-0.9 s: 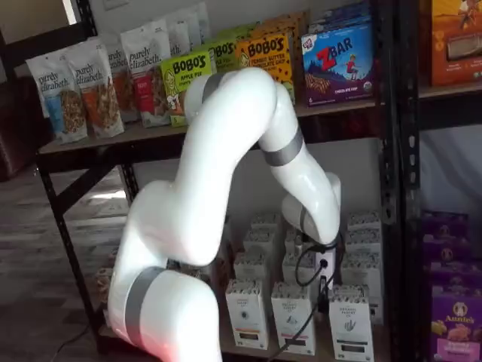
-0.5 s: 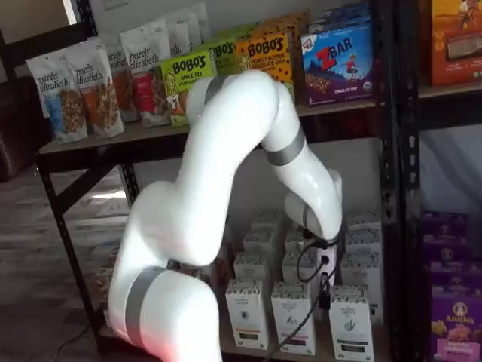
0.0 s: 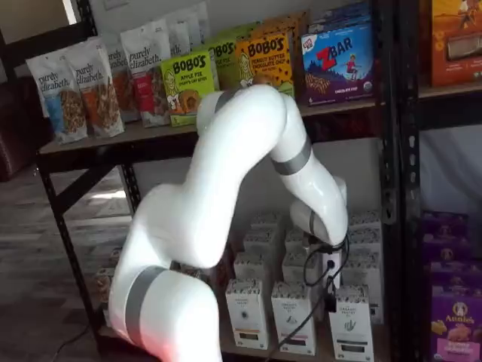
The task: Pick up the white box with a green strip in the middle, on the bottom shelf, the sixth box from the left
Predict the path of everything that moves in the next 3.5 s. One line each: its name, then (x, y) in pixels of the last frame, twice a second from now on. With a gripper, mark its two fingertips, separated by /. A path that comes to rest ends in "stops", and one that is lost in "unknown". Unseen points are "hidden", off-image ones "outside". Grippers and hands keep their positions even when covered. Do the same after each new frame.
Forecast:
white box with green strip: (351, 324) (351, 324) (351, 324) (351, 324) (351, 324) (347, 324) (340, 325) (333, 326)
gripper: (331, 307)/(332, 281) (335, 309)/(336, 284) (337, 314)/(337, 289) (338, 314)/(339, 292) (337, 311)/(338, 293) (337, 309)/(337, 293) (327, 313)/(328, 296) (316, 312)/(318, 295)

